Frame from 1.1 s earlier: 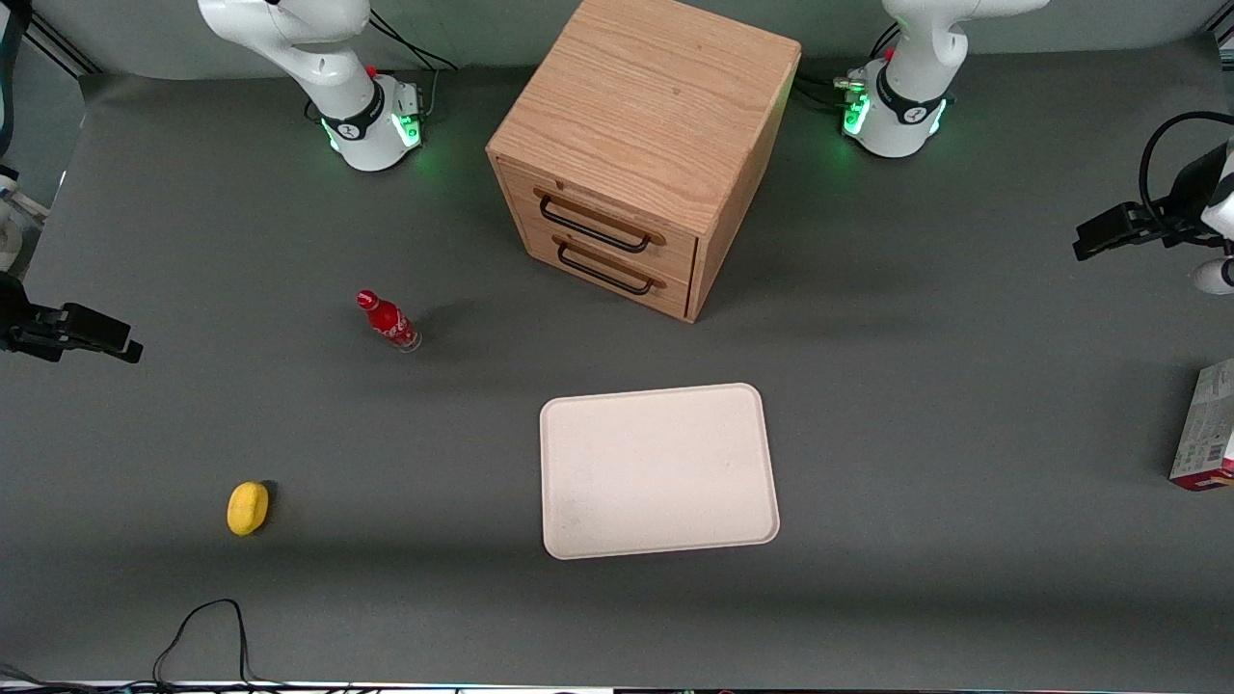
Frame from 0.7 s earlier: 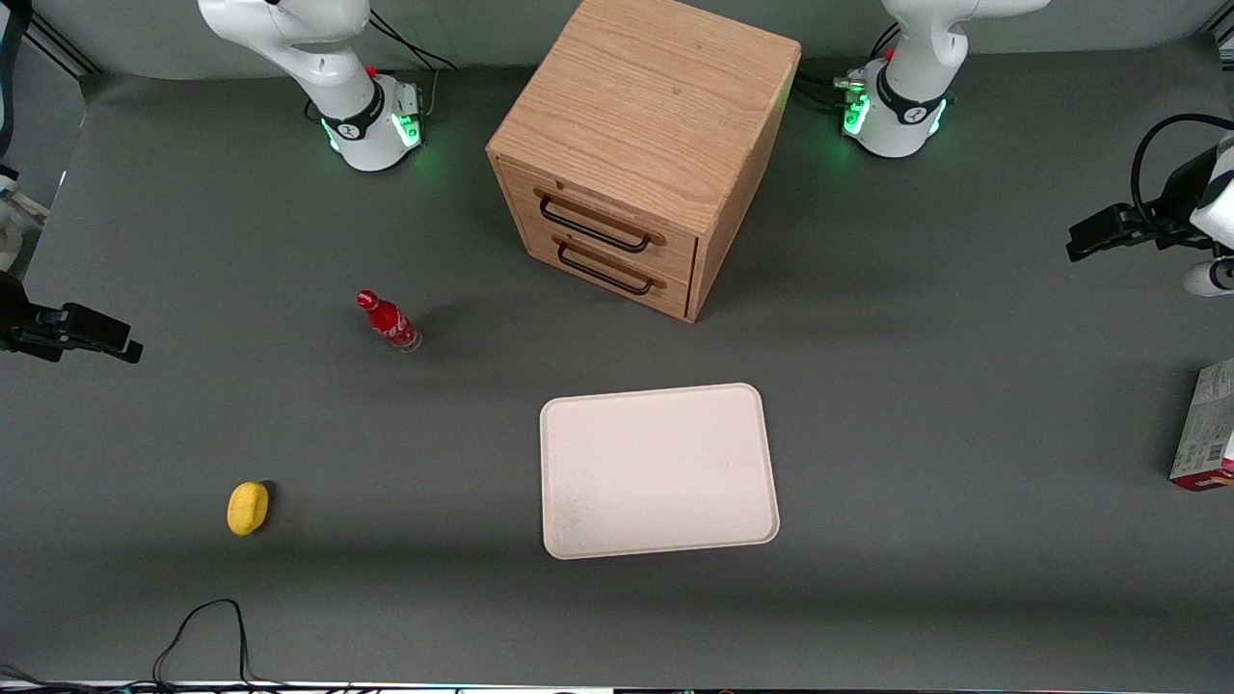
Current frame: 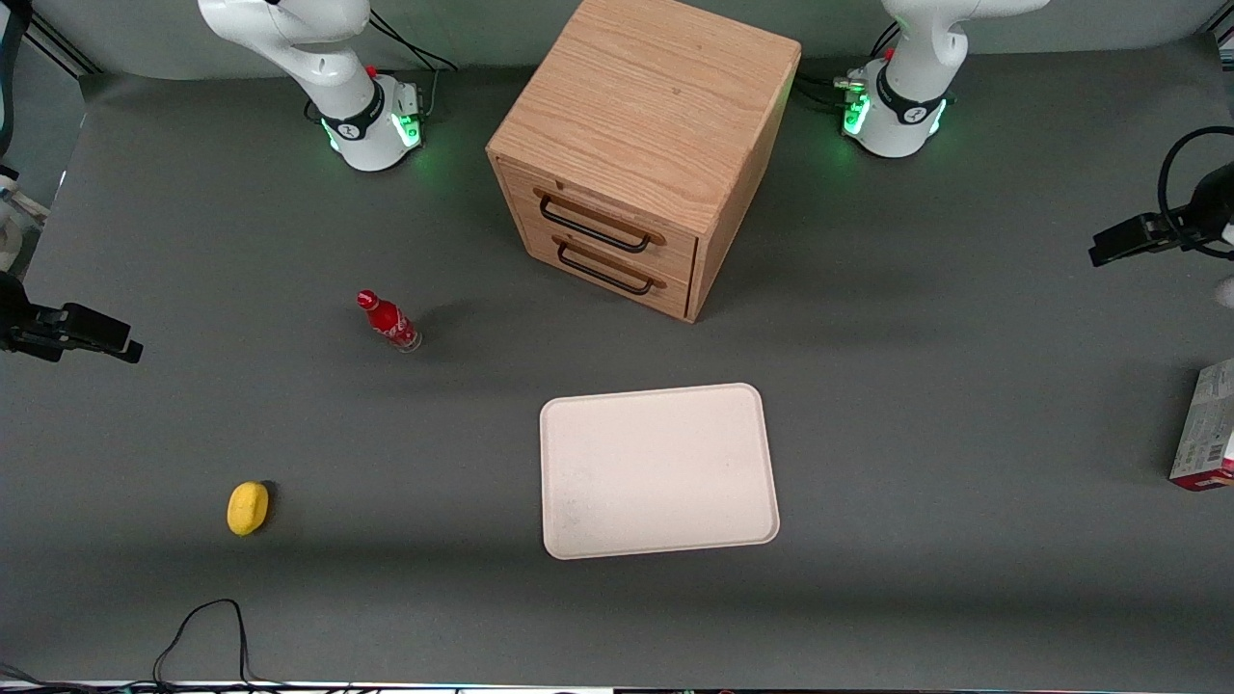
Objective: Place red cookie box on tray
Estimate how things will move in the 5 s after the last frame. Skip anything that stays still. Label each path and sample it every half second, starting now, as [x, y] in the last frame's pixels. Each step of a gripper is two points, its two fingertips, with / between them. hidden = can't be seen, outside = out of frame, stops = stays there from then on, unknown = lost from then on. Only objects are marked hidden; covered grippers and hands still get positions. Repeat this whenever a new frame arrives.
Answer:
red and white cookie box: [1219, 424] [1219, 424] [1219, 424] [1219, 424] [1219, 424] [1219, 424] [1219, 424] [1219, 424] [1220, 423] [1224, 412] [1232, 351]
right gripper: [1091, 258]/[1097, 243] [1167, 256]/[1174, 241] outside outside outside outside [1217, 387]/[1232, 391] [1218, 394]/[1232, 398] [1226, 401]/[1232, 403] outside outside

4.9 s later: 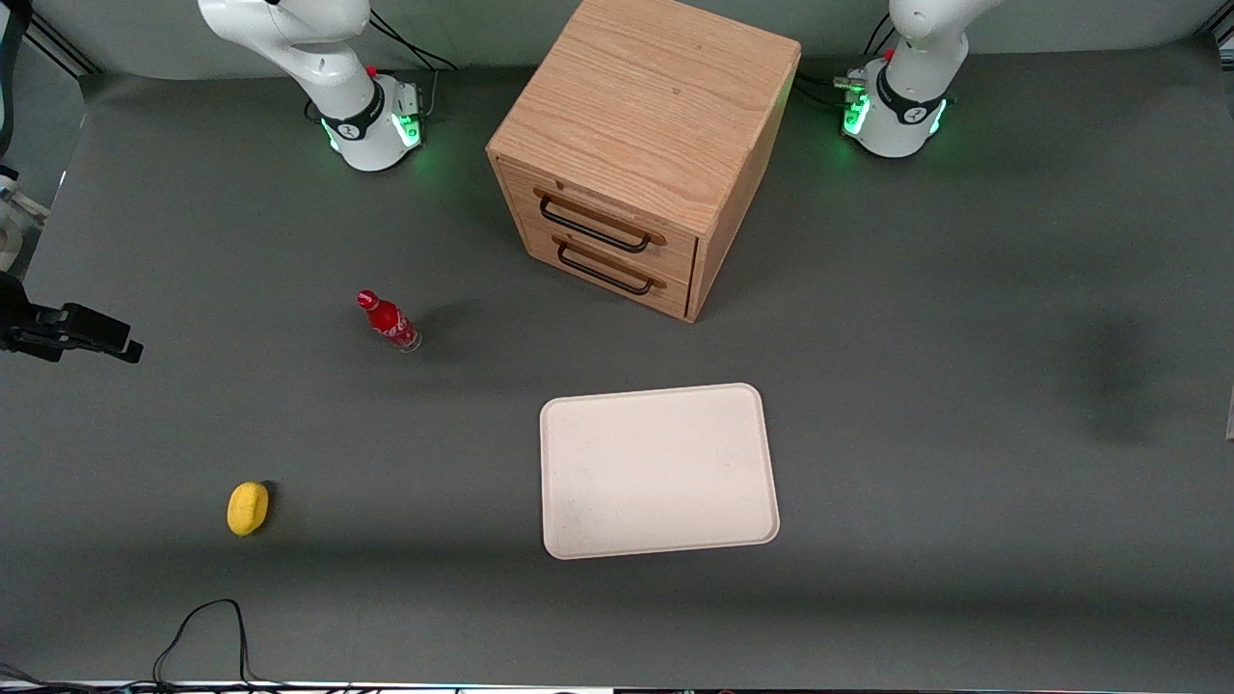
red and white cookie box: [1232, 370] [1232, 266] [1122, 288] [916, 369] [791, 441] [756, 462] [749, 463] stops
right gripper: outside outside [1119, 264]/[1133, 250] [898, 343]/[917, 336] [768, 424]/[790, 421] [735, 446]/[758, 444] [730, 449]/[754, 447] [725, 449]/[756, 447] [718, 452]/[759, 450] [769, 453]/[807, 449] [871, 416]/[899, 408]

